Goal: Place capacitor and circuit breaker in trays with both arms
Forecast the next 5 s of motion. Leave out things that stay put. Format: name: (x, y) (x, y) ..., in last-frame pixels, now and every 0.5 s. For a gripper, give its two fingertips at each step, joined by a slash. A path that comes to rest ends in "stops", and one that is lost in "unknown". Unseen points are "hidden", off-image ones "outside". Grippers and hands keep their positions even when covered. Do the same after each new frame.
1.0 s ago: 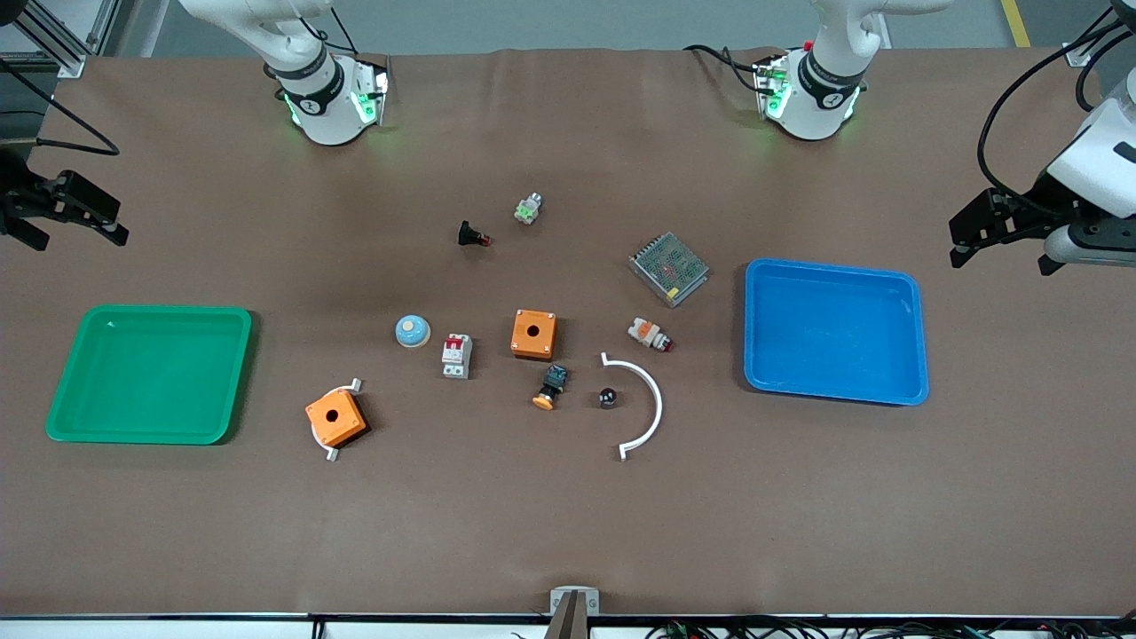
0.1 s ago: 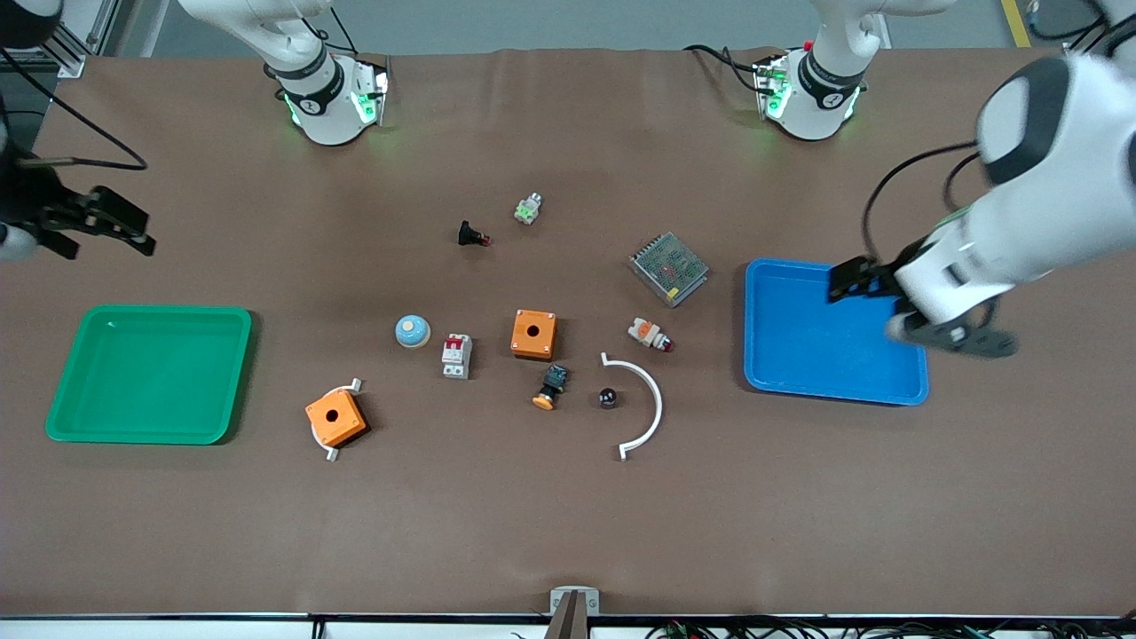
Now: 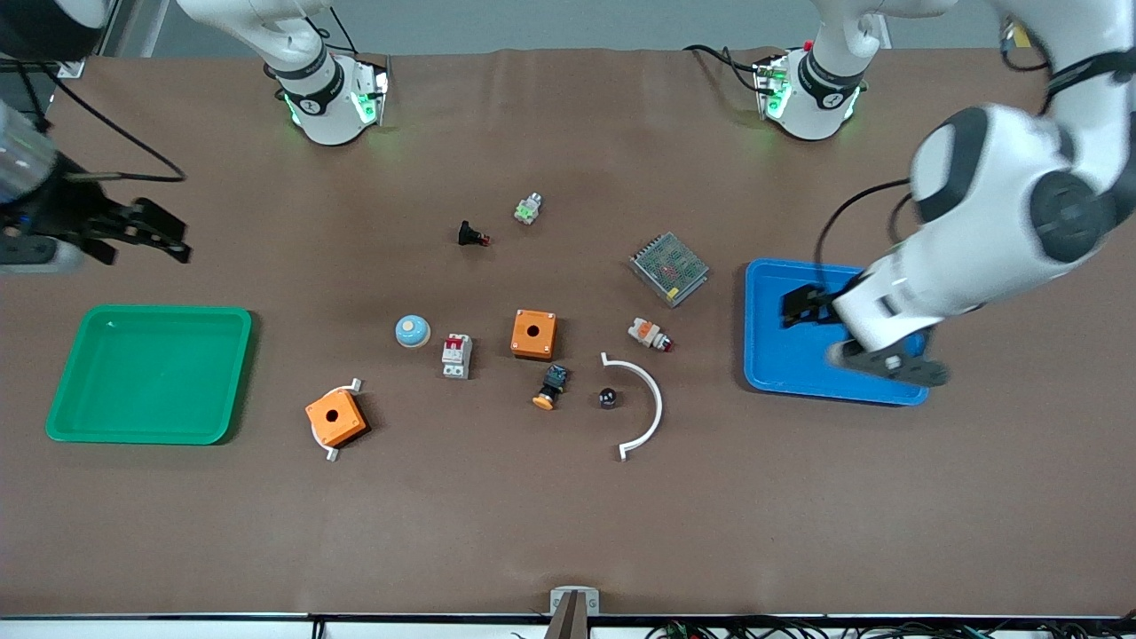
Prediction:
white and red circuit breaker: (456, 355) (456, 355) (456, 355) (456, 355) (456, 355) (455, 356) (362, 350) (275, 349) (194, 349) (174, 353) (189, 358)
small black capacitor: (607, 398) (607, 398) hidden hidden hidden hidden hidden hidden hidden hidden (818, 344)
robot's left gripper: (781, 325)/(840, 340) (641, 378)/(694, 390) (590, 391)/(639, 399) (589, 397)/(631, 402) (587, 395)/(617, 399) (595, 398)/(612, 400) (634, 410)/(652, 410) (766, 389)/(786, 386) (818, 352)/(836, 351) (816, 348)/(833, 347) (810, 355)/(839, 354)
robot's right gripper: (121, 260)/(190, 258) (257, 306)/(320, 306) (368, 345)/(421, 346) (411, 356)/(456, 358) (426, 361)/(465, 362) (437, 364)/(457, 364) (358, 364)/(381, 363) (225, 364)/(248, 360) (159, 365)/(182, 359) (156, 366)/(177, 360) (173, 369)/(193, 363)

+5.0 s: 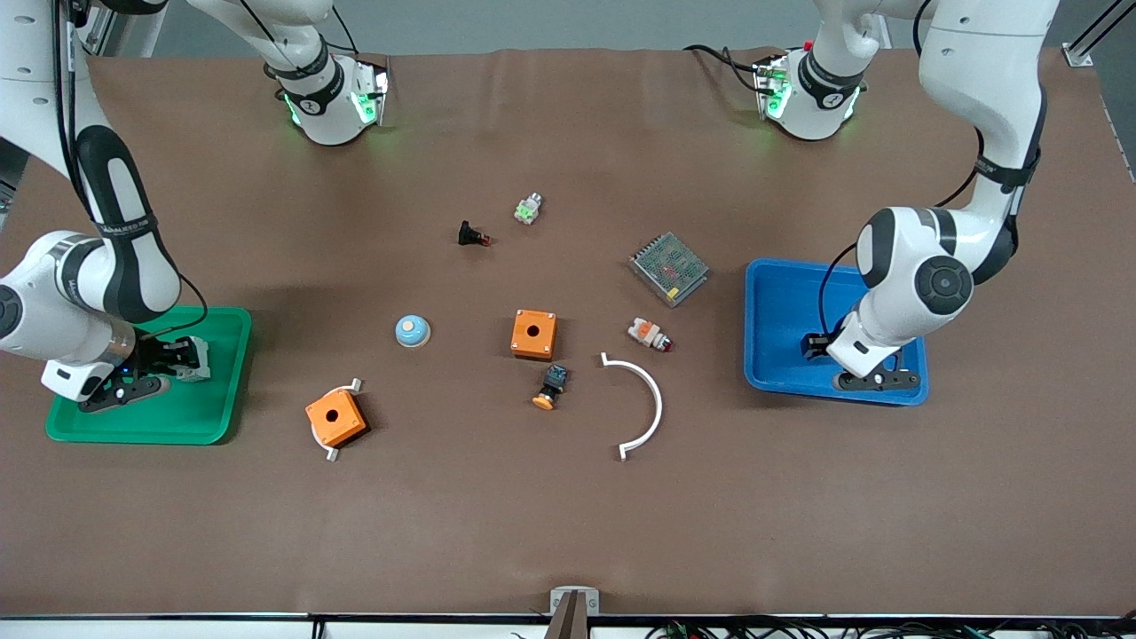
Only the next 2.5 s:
robot's left gripper: (810, 356)/(840, 355) (828, 372)/(883, 371) (901, 355)/(968, 353) (945, 307)/(1019, 304) (959, 302)/(1036, 301) (944, 289)/(1023, 293)
robot's right gripper: (173, 370)/(193, 363) (148, 379)/(196, 363) (90, 338)/(149, 327) (101, 280)/(166, 276) (83, 259)/(152, 256) (103, 245)/(172, 245)

